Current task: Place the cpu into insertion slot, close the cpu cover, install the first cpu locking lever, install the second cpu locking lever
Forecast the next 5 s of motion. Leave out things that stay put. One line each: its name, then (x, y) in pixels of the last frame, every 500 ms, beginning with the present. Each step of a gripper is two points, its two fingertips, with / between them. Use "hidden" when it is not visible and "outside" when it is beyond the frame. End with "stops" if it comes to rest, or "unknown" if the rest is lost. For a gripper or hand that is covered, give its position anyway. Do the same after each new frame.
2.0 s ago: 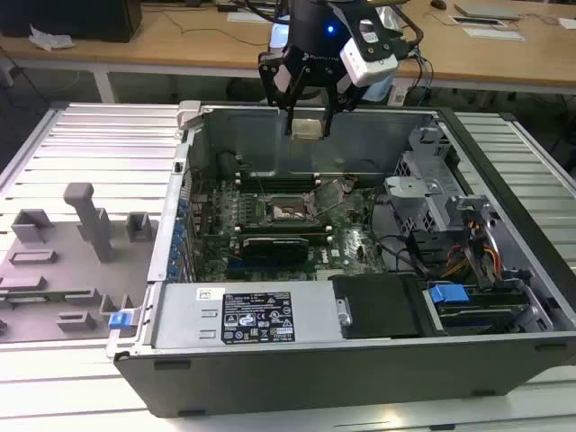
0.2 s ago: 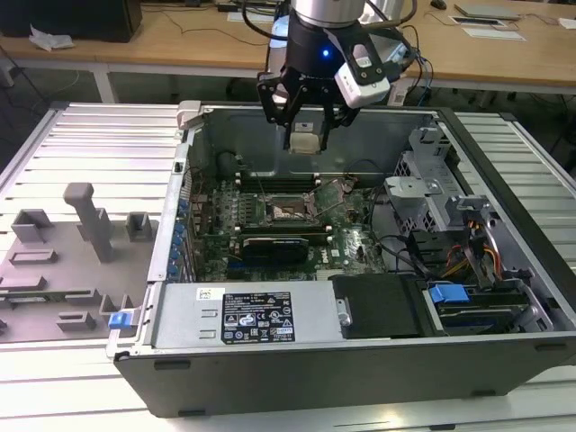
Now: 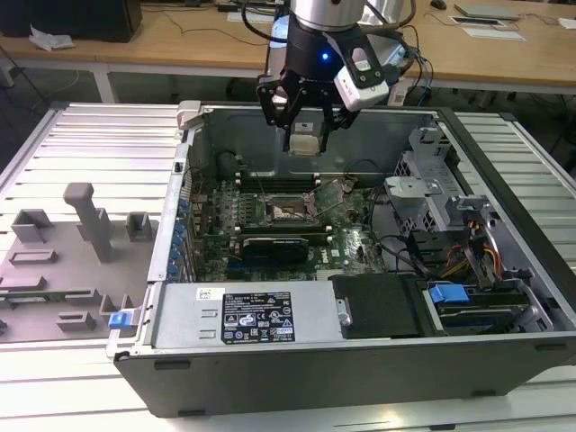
square silver CPU: (304, 146) (302, 152) (301, 157) (299, 161) (298, 166) (298, 169) stops
gripper: (319, 149)/(289, 148) (317, 155)/(287, 154) (316, 160)/(286, 159) (314, 165)/(285, 164) (313, 170)/(284, 169) (312, 173)/(284, 172) (313, 175)/(285, 171) (314, 176)/(286, 171) (315, 177)/(287, 170) stops

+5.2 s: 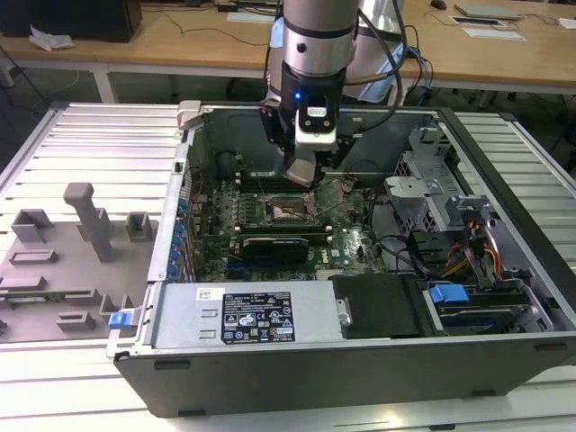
square silver CPU: (301, 172) (302, 173) (302, 174) (303, 176) (303, 177) (303, 178) (303, 179) (304, 181) (304, 184) (303, 188) (299, 192)
gripper: (316, 180)/(291, 169) (317, 182)/(293, 169) (317, 183)/(295, 169) (317, 185)/(297, 170) (317, 186)/(298, 170) (316, 188)/(300, 171) (316, 189)/(302, 171) (314, 193)/(304, 174) (313, 196)/(306, 177) (312, 200)/(307, 180) (306, 204)/(302, 185)

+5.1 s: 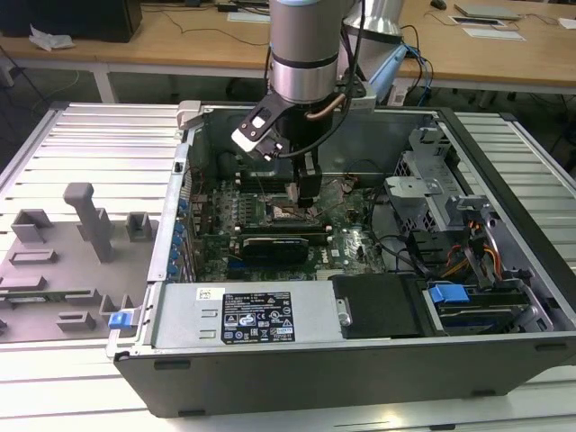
square silver CPU: (299, 193) (296, 195) (294, 197) (292, 199) (291, 201) (290, 203) (289, 204) stops
gripper: (305, 205)/(301, 185) (300, 208)/(297, 189) (297, 209)/(294, 190) (295, 210)/(293, 192) (293, 211)/(291, 192) (291, 213)/(289, 194) (290, 216)/(288, 198) (289, 217)/(288, 199) (289, 218)/(288, 199) (290, 218)/(288, 196) (291, 210)/(289, 188)

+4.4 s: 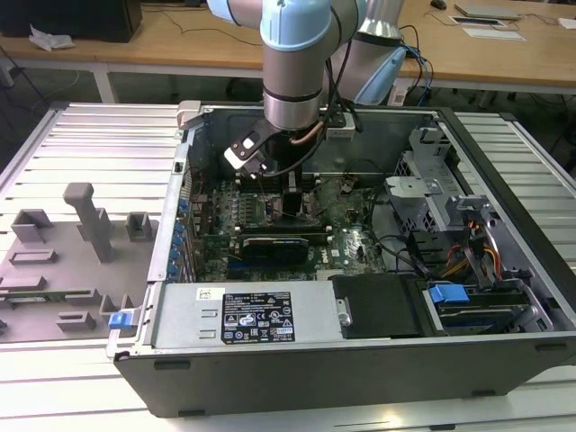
gripper: (290, 218)/(288, 197) (290, 212)/(288, 190) (291, 207)/(289, 186) (291, 206)/(289, 188) (290, 203)/(289, 192) (290, 198)/(290, 198) (290, 198)/(290, 198) (290, 196)/(290, 195) (291, 189)/(291, 189) (291, 184)/(291, 184) (295, 183)/(295, 183)

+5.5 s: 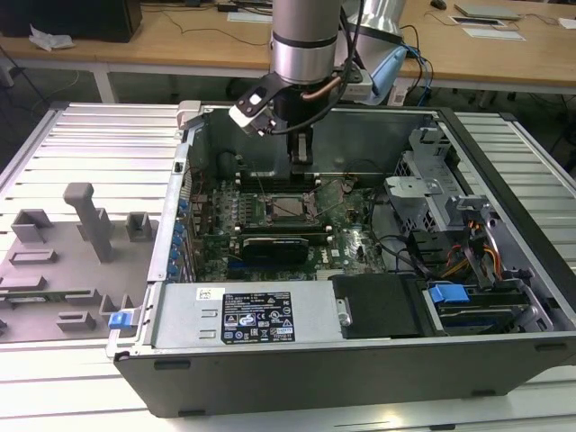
gripper: (297, 182)/(297, 181) (297, 181)/(297, 181) (297, 181)/(297, 181) (297, 181)/(297, 181) (297, 181)/(297, 181) (299, 181)/(299, 181) (304, 181)/(304, 181) (309, 181)/(309, 181) (314, 181)/(314, 181) (321, 181)/(321, 181) (327, 181)/(327, 180)

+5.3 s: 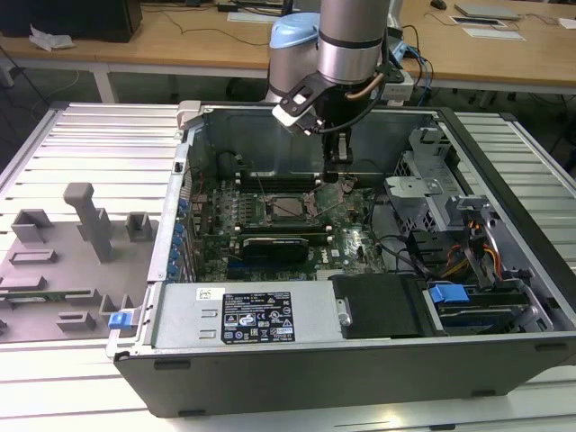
gripper: (330, 181)/(330, 180) (337, 181)/(337, 180) (346, 181)/(346, 180) (353, 181)/(353, 181) (354, 185)/(354, 184) (353, 188)/(353, 188) (352, 191)/(352, 190) (352, 191)/(352, 191) (348, 191)/(348, 191) (340, 191)/(340, 191) (331, 190)/(331, 190)

